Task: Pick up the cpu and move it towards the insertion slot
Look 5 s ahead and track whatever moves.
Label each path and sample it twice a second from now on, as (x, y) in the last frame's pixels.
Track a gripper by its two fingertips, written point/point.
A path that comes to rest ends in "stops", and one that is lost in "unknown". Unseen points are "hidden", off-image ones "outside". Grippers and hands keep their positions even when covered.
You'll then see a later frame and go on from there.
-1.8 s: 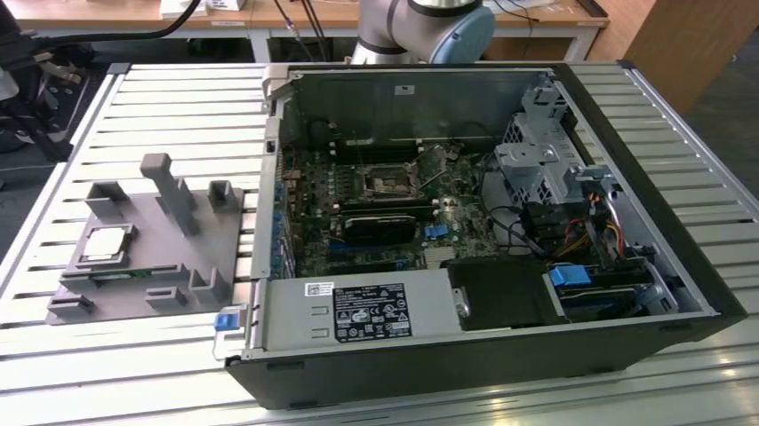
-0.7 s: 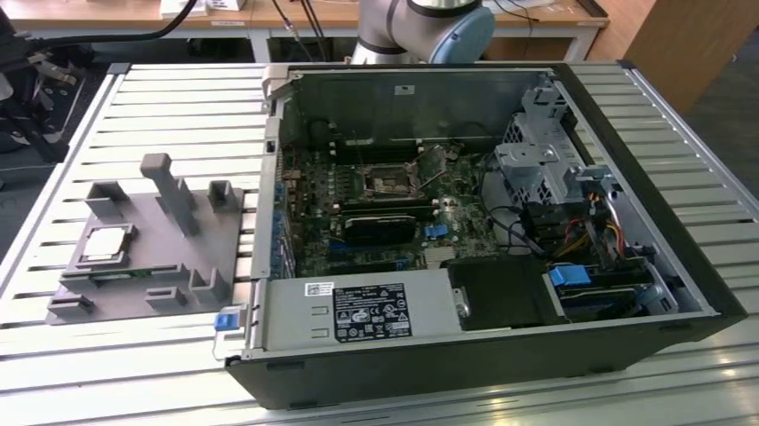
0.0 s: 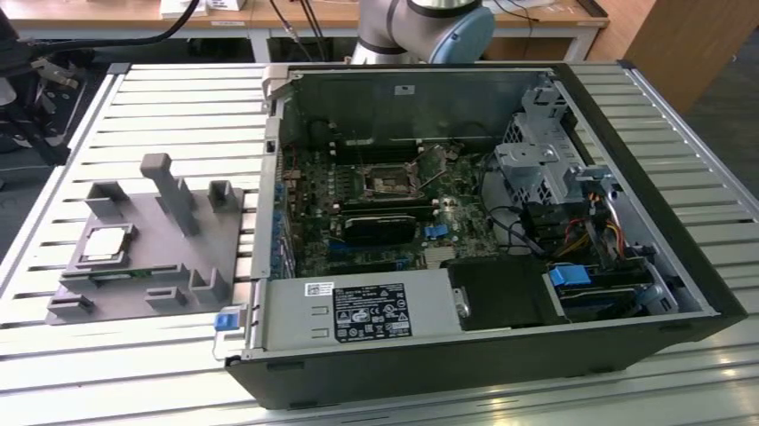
gripper: (58, 158)/(58, 158) (61, 161)/(60, 161) (74, 163)/(51, 165) (82, 166)/(41, 169) (88, 168)/(31, 172) (89, 171)/(33, 175) (91, 173)/(35, 177) (92, 175)/(37, 179) (94, 177)/(39, 181) (96, 179)/(41, 184) (97, 181)/(43, 186)

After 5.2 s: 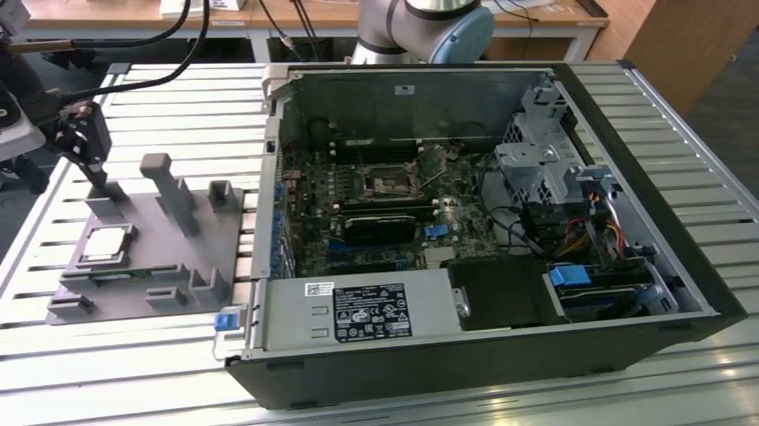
gripper: (98, 182)/(44, 187) (99, 184)/(46, 188) (100, 188)/(47, 193) (102, 192)/(49, 197) (103, 194)/(51, 199) (104, 197)/(52, 201) (104, 198)/(52, 203) (104, 200)/(53, 205) (106, 203)/(55, 207) (108, 205)/(57, 210) (109, 207)/(59, 212)

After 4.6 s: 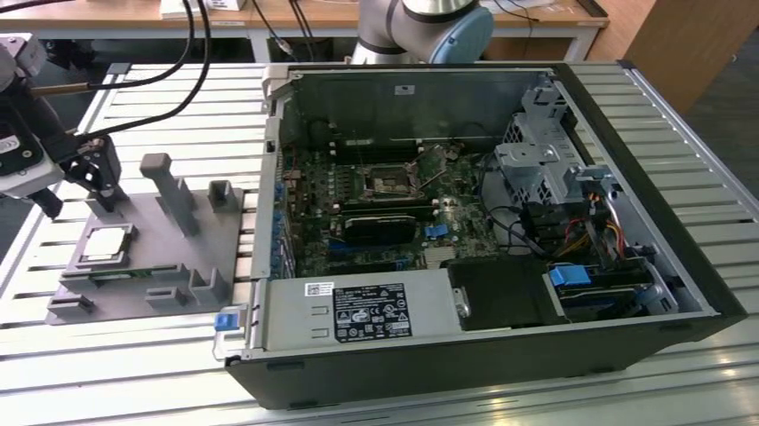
gripper: (108, 206)/(58, 210) (110, 208)/(60, 212) (111, 209)/(61, 214) (113, 212)/(64, 217) (115, 215)/(66, 220) (117, 217)/(68, 222) (118, 219)/(70, 224) (119, 220)/(71, 225) (120, 222)/(73, 227) stops

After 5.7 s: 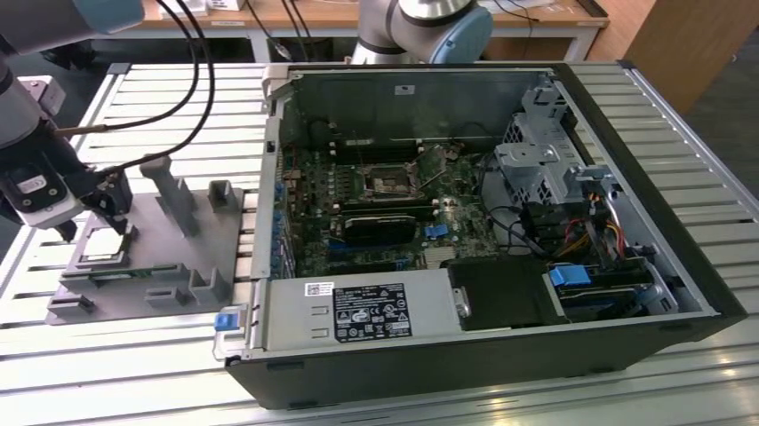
gripper: (120, 229)/(73, 234) (123, 231)/(72, 237) (125, 234)/(74, 240) (126, 236)/(75, 242) (127, 238)/(77, 244) (128, 240)/(78, 245) (127, 241)/(81, 246) (125, 242)/(82, 246) stops

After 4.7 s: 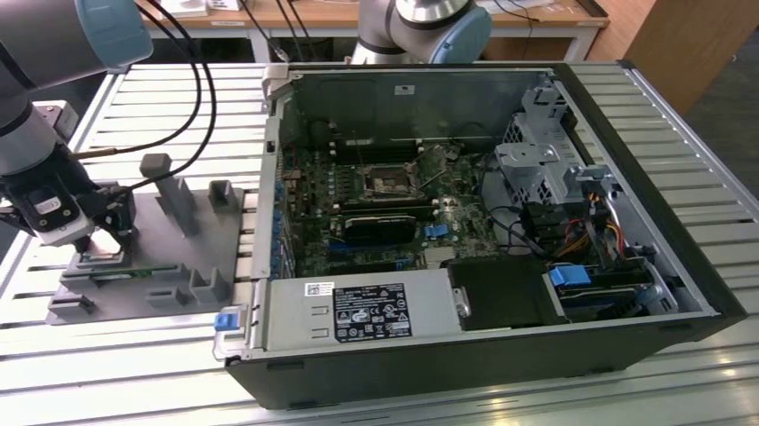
silver square CPU: (103, 243) (102, 241) (101, 240) (99, 238) (97, 236) (95, 235) (94, 232) (93, 231) (91, 229) stops
gripper: (124, 242)/(87, 246) (123, 242)/(88, 246) (121, 239)/(85, 243) (119, 237)/(82, 241) (117, 235)/(81, 239) (117, 234)/(80, 238) (116, 233)/(79, 237) (115, 232)/(78, 235) (114, 230)/(77, 234) (113, 228)/(75, 232) (111, 225)/(73, 229)

